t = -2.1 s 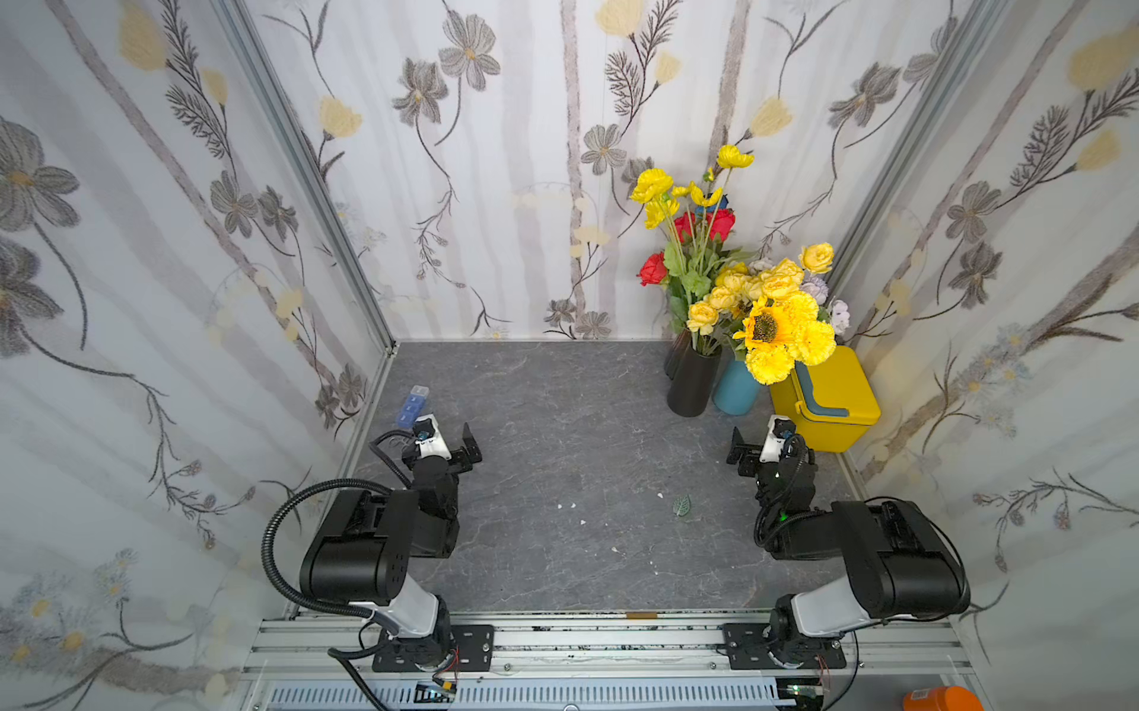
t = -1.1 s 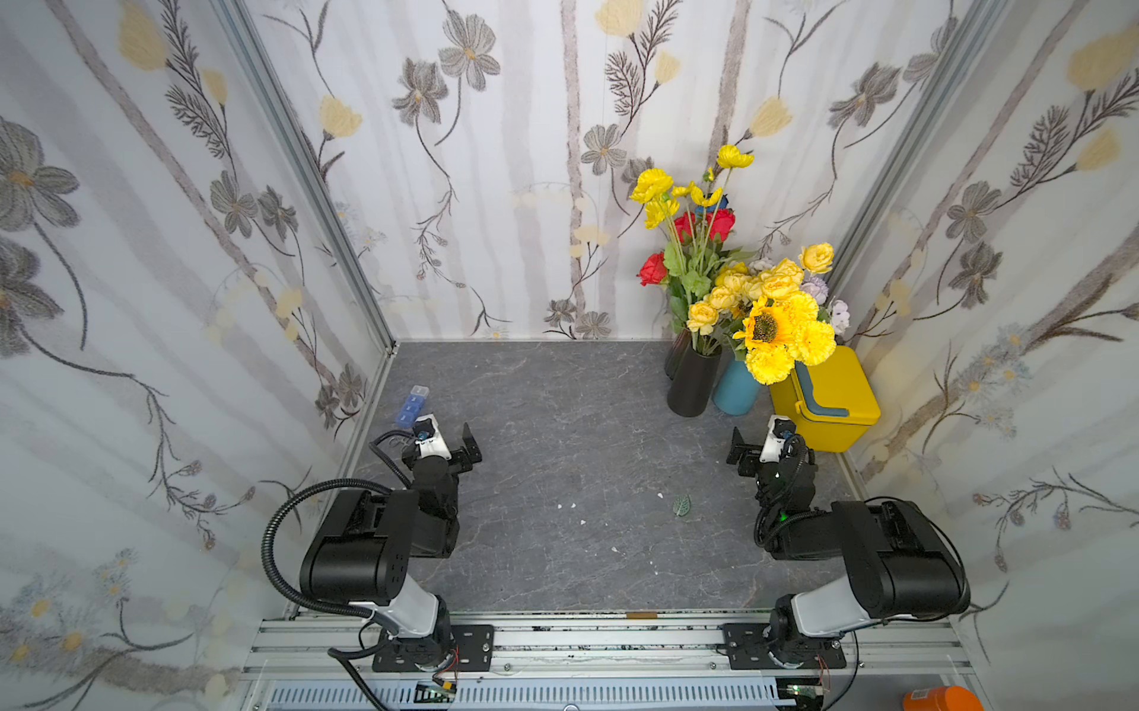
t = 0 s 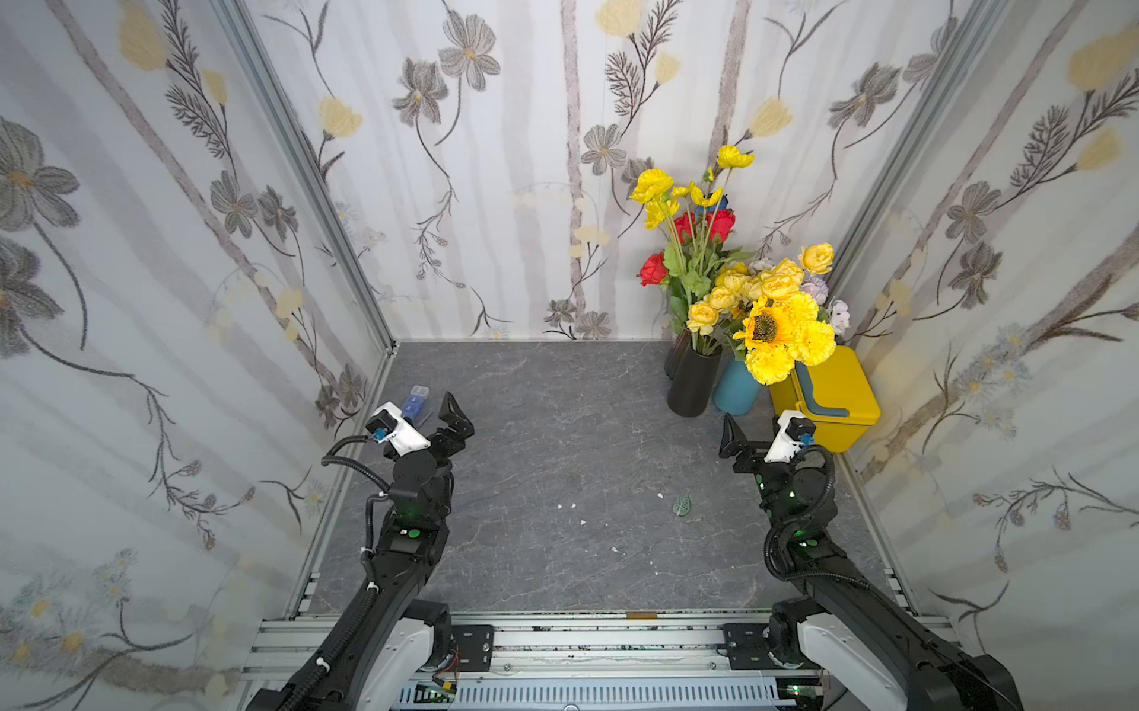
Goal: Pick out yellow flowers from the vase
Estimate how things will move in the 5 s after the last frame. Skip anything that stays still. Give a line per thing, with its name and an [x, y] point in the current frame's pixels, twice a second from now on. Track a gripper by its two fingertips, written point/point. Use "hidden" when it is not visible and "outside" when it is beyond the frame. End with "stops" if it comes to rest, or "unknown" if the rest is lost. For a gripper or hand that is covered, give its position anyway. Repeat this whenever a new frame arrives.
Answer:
black vase: [692, 379] [692, 379] [692, 379] [691, 379] [691, 379] [692, 379] [690, 379] [682, 383] [667, 391] [632, 404] [598, 416]
long-stemmed yellow poppy: [673, 254] [673, 254] [673, 254] [672, 254] [672, 254] [673, 254] [667, 258] [651, 278] [637, 297] [590, 299] [538, 307]
sunflower: [751, 338] [751, 338] [751, 338] [750, 336] [747, 332] [735, 323] [718, 318] [717, 328] [718, 335] [682, 339] [643, 345]
pale yellow rose spray: [742, 309] [742, 309] [742, 309] [741, 307] [740, 306] [741, 306] [742, 308] [743, 318] [742, 330] [700, 334] [658, 338]
left gripper: [413, 398]/[447, 393] [429, 434]/[467, 427] [440, 444]/[479, 435] stops
right gripper: [726, 414]/[769, 414] [699, 408]/[741, 403] [678, 387]/[719, 384] [673, 377]/[713, 376] [674, 372]/[712, 372] [675, 371]/[712, 371] [674, 371]/[710, 371] [667, 377]/[703, 375] [657, 385]/[691, 380] [622, 396]/[655, 387] [587, 407]/[619, 396]

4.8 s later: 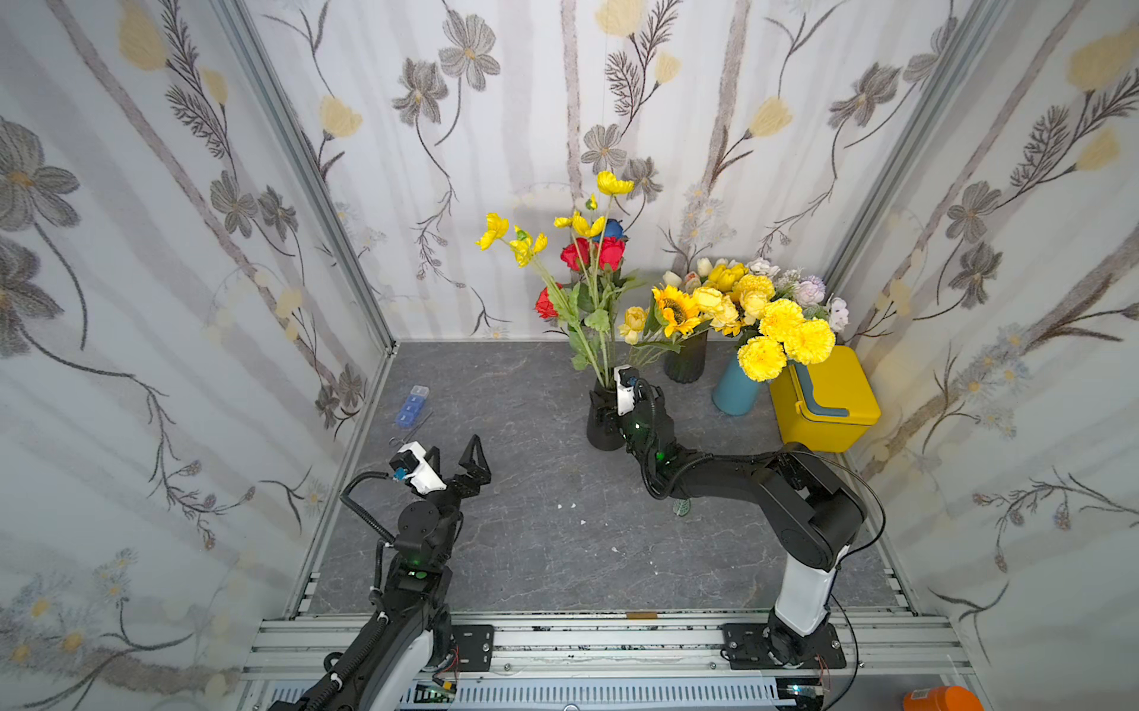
black vase: [607, 412] [584, 421] [561, 430] stops
long-stemmed yellow poppy: [553, 300] [515, 316] [477, 332] stops
sunflower: [655, 343] [626, 348] [596, 354] stops
pale yellow rose spray: [667, 336] [643, 342] [619, 348] stops
left gripper: [438, 444]/[477, 435] [437, 444]/[476, 435] [436, 444]/[475, 434] [437, 439]/[477, 428] [446, 432]/[486, 423] [458, 436]/[497, 429] [453, 447]/[492, 440] [449, 458]/[488, 452] stops
right gripper: [596, 403]/[628, 393] [572, 412]/[604, 401] [548, 421]/[580, 409] [551, 426]/[583, 411] [559, 437]/[592, 419] [560, 442]/[595, 422] [537, 410]/[570, 391] [514, 377]/[546, 361] [508, 365]/[535, 350] stops

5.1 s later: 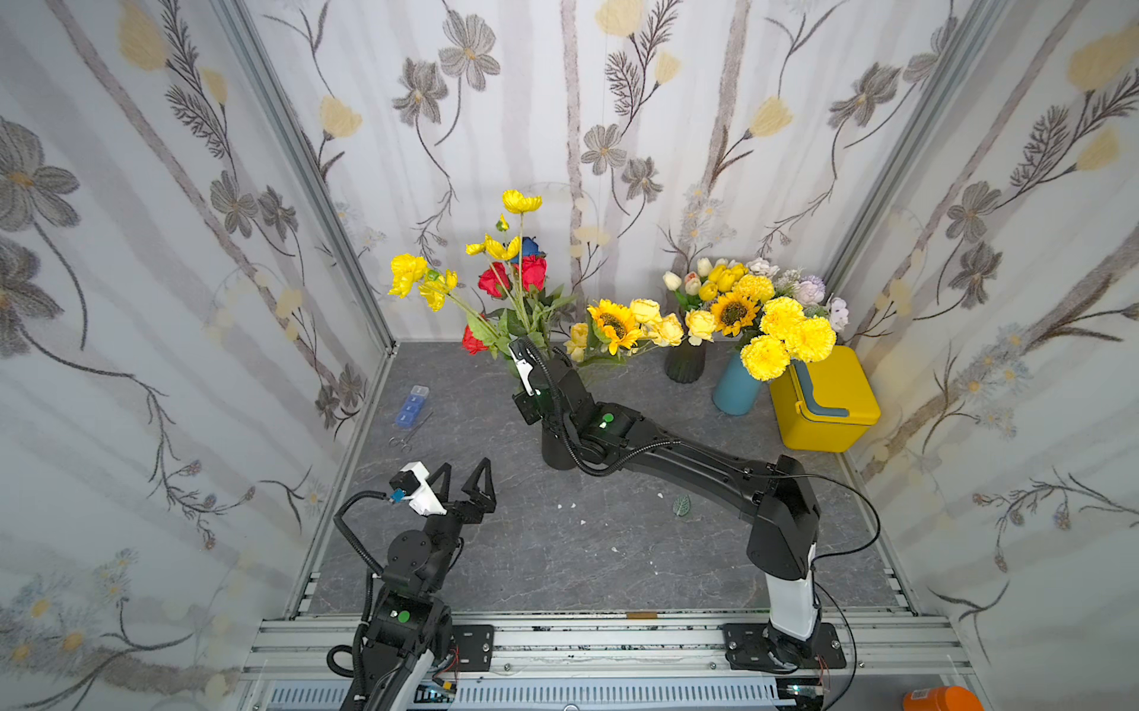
long-stemmed yellow poppy: [477, 331] [479, 310] [479, 268] [486, 215] [504, 182] [519, 196] [528, 235] [536, 259] [431, 276] [417, 364] [456, 417]
sunflower: [598, 354] [606, 357] [619, 365] [623, 371] stops
left gripper: [447, 462]/[488, 459] [447, 462]/[488, 459] [448, 460]/[488, 456] [450, 454]/[489, 449] [445, 404]/[489, 403] [476, 382]/[517, 386] [533, 393]/[562, 401] [539, 403]/[545, 406] [475, 397]/[480, 398] [443, 431]/[449, 431] [472, 465]/[477, 465]
right gripper: [518, 366]/[532, 357] [521, 356]/[528, 352] [520, 337]/[528, 333] [523, 308]/[530, 305] [528, 293]/[535, 290] [532, 311]/[539, 306] [535, 345]/[541, 340] [540, 356]/[550, 348] [604, 367]/[651, 342] [668, 399]/[718, 384] [678, 404]/[729, 391]

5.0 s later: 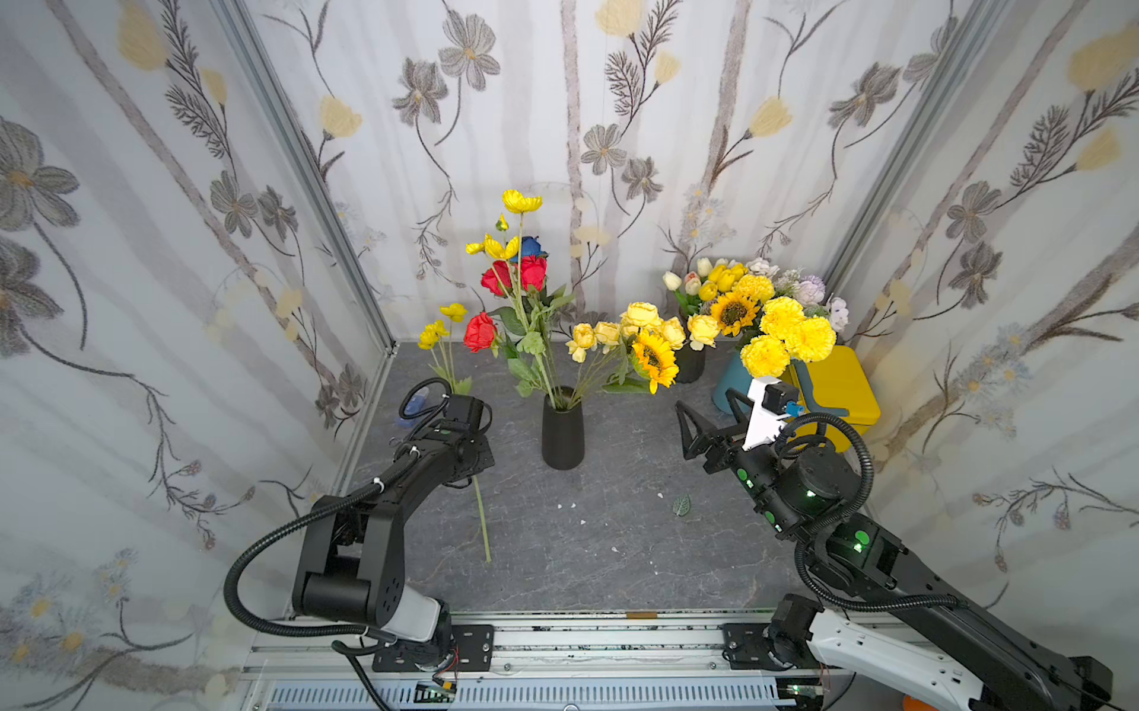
sunflower: [625, 373] [625, 373] [625, 373] [625, 373] [625, 373] [625, 373] [625, 373] [623, 379] [629, 369] [660, 320] [725, 283]
left gripper: [472, 464]/[477, 464] [473, 475]/[479, 475] [450, 448]/[484, 448] [444, 446]/[477, 444] [437, 444]/[471, 440] [433, 443]/[467, 438] [434, 444]/[468, 441] [434, 444]/[468, 441] [434, 444]/[468, 441] [443, 428]/[480, 421] [506, 393]/[544, 400]
right gripper: [678, 403]/[730, 391] [673, 409]/[723, 395] [662, 409]/[705, 400] [631, 413]/[666, 403] [601, 417]/[627, 407] [578, 415]/[598, 405] [573, 403]/[589, 395] [575, 401]/[583, 395] [578, 388]/[584, 385] [597, 339]/[604, 336] [643, 319]/[650, 316]

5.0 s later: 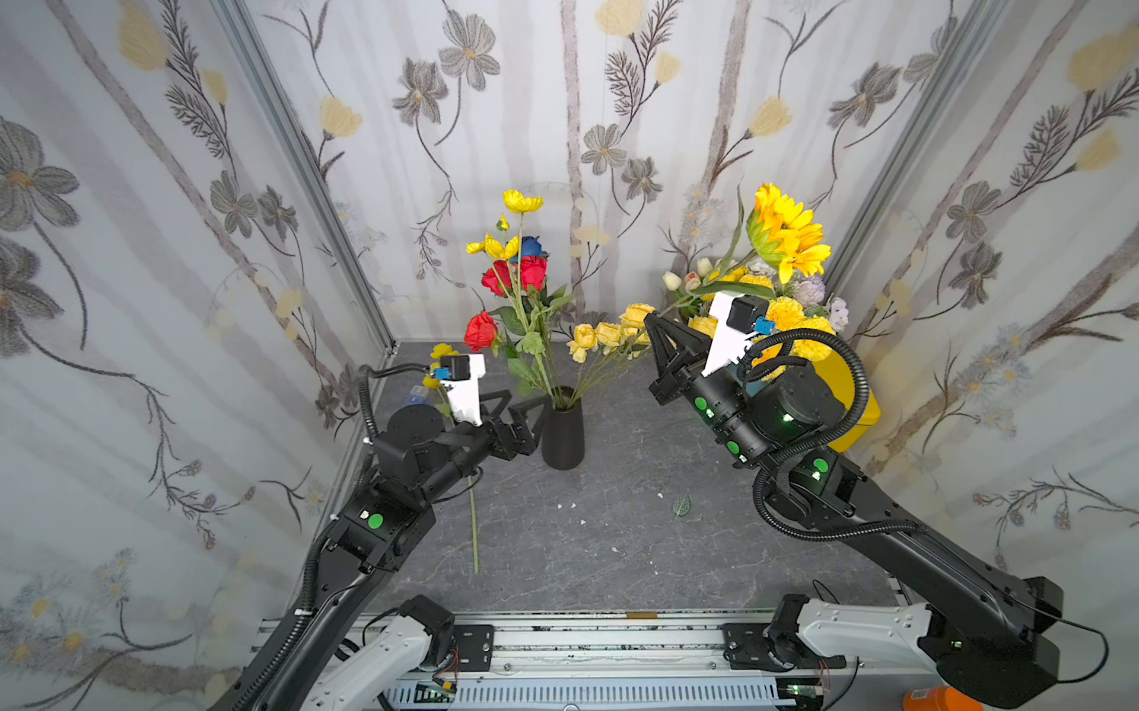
sunflower: [730, 281] [708, 300] [686, 319] [673, 333] [535, 286] [403, 293] [432, 377] [450, 398] [467, 420] [473, 428] [473, 428]
left gripper: [511, 391]/[548, 398] [545, 406]/[575, 413] [579, 421]/[602, 428] [604, 428]/[613, 434] [526, 408]/[534, 410] [444, 412]/[451, 412] [450, 437]/[457, 437] [458, 454]/[466, 454] [467, 470]/[475, 470] [459, 461]/[483, 461] [448, 434]/[482, 431]
right gripper: [646, 318]/[653, 315] [634, 344]/[641, 340] [623, 370]/[628, 365] [616, 389]/[628, 378] [640, 407]/[684, 377] [672, 412]/[724, 389] [675, 414]/[726, 391] [671, 414]/[722, 393] [667, 414]/[717, 394] [652, 418]/[696, 403] [621, 429]/[657, 419]

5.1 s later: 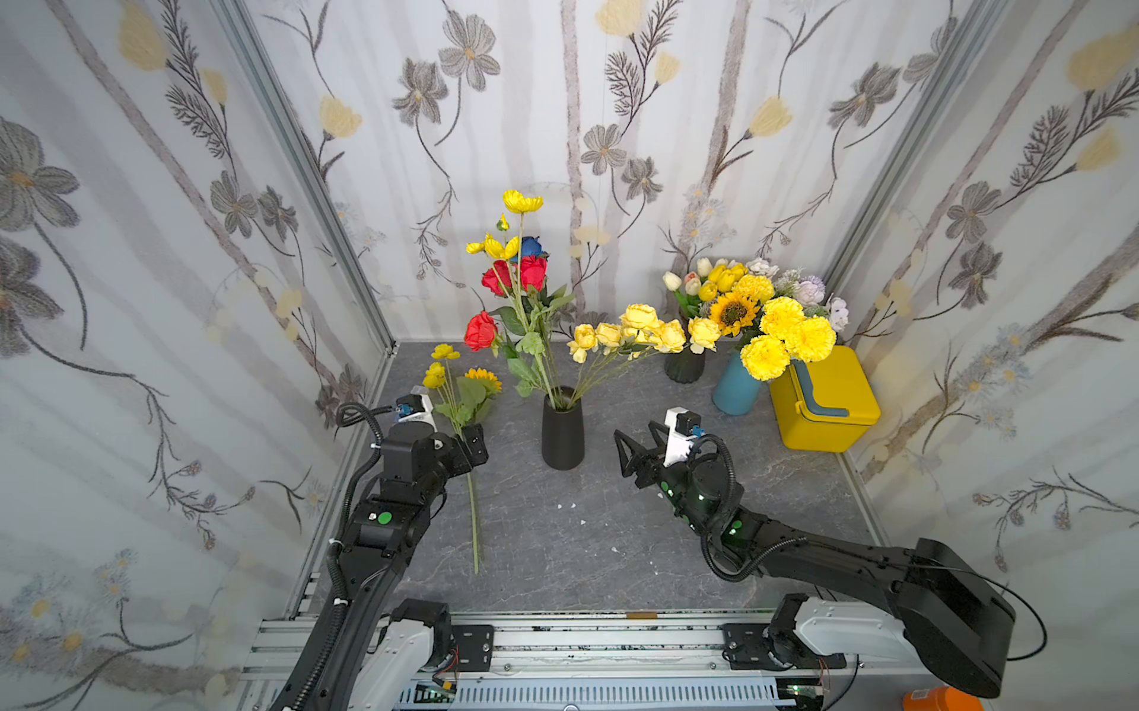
pale yellow rose spray: [625, 352] [625, 352] [625, 352] [623, 349] [623, 348] [627, 339] [645, 310] [669, 278] [686, 280] [692, 284] [689, 289]
left gripper: [447, 430]/[481, 427] [441, 428]/[477, 423] [443, 428]/[479, 423] [443, 428]/[479, 423] [443, 428]/[479, 423] [443, 428]/[479, 423] [448, 426]/[484, 421] [482, 419]/[517, 418] [554, 411]/[583, 425] [591, 414]/[613, 429] [599, 426]/[611, 430]
right gripper: [616, 430]/[651, 421] [589, 402]/[618, 391] [578, 396]/[596, 386] [577, 391]/[588, 384] [576, 385]/[582, 381] [576, 377]/[581, 373] [586, 352]/[591, 348] [602, 330]/[608, 326] [610, 350]/[616, 345] [613, 363]/[618, 357] [611, 369]/[616, 364]

